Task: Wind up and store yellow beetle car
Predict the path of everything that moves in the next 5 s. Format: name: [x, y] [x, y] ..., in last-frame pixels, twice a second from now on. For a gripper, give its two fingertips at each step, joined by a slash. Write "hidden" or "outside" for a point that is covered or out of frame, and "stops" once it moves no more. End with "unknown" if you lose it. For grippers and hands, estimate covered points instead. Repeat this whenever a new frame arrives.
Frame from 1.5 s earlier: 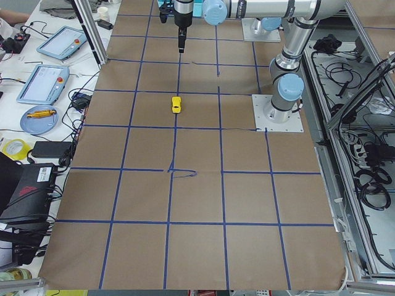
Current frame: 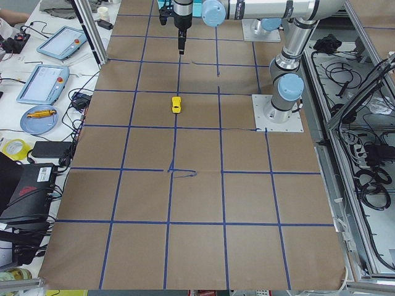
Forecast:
robot's left gripper: [182, 54]/[183, 42] [182, 54]/[183, 42] [182, 54]/[183, 42] [181, 62]/[186, 50] [179, 77]/[191, 68] [171, 90]/[185, 84] [163, 93]/[179, 92] [169, 101]/[183, 101] [170, 102]/[183, 102] [171, 103]/[182, 103] [174, 105]/[182, 105]

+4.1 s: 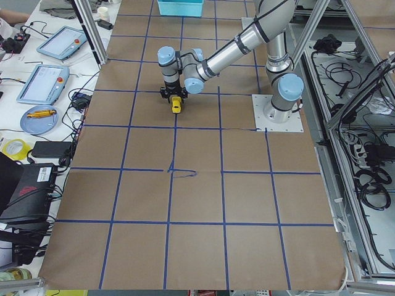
yellow beetle toy car: [177, 104] [177, 105] [177, 106] [177, 110] [177, 114] [176, 118] [176, 120] [176, 122] [176, 124] [176, 127] [177, 130]
robot's left gripper: [170, 102]/[183, 102] [172, 103]/[182, 103] [175, 106]/[182, 105] [174, 109]/[182, 108] [174, 113]/[181, 112] [173, 117]/[181, 116] [173, 120]/[180, 119] [173, 121]/[180, 120] [173, 123]/[181, 122] [173, 126]/[181, 125] [174, 129]/[181, 128]

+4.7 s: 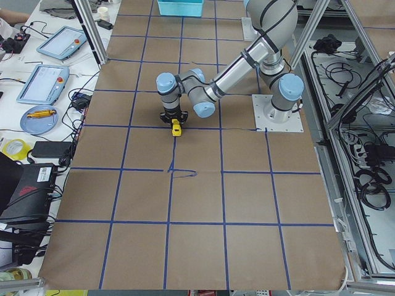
yellow beetle toy car: [177, 128] [177, 131] [177, 135] [178, 138] hidden hidden hidden [162, 20] stops
robot's left gripper: [173, 127]/[181, 126] [174, 130]/[182, 129] [174, 133]/[182, 133] [175, 136]/[183, 136] [171, 137]/[187, 136] [170, 137]/[186, 136] [170, 137]/[186, 136] [170, 137]/[186, 136] [168, 135]/[185, 134] [169, 119]/[186, 117] [176, 88]/[193, 83]
robot's right gripper: outside outside outside outside outside outside outside outside outside outside [172, 1]/outside

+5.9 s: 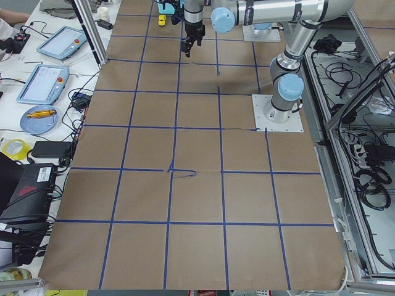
yellow beetle toy car: [162, 20] [162, 20] [162, 20] [162, 20] [161, 18] [160, 14] [159, 10] hidden hidden hidden hidden
robot's left gripper: [189, 57]/[199, 47] [188, 48]/[194, 37] [183, 47]/[188, 36] stops
robot's right gripper: [175, 14]/[165, 10] [168, 14]/[157, 10] [166, 18]/[155, 15] [167, 21]/[157, 18] [165, 21]/[159, 20] [164, 14]/[158, 12] outside outside outside [190, 6]/[185, 5] [191, 3]/[183, 1]

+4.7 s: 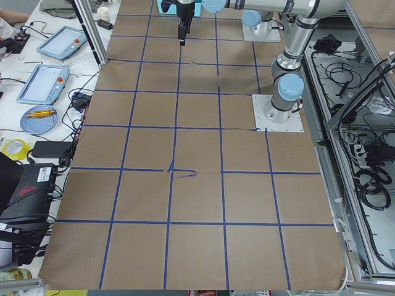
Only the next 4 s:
robot's right gripper: [190, 6]/[185, 5] outside outside outside outside outside stops

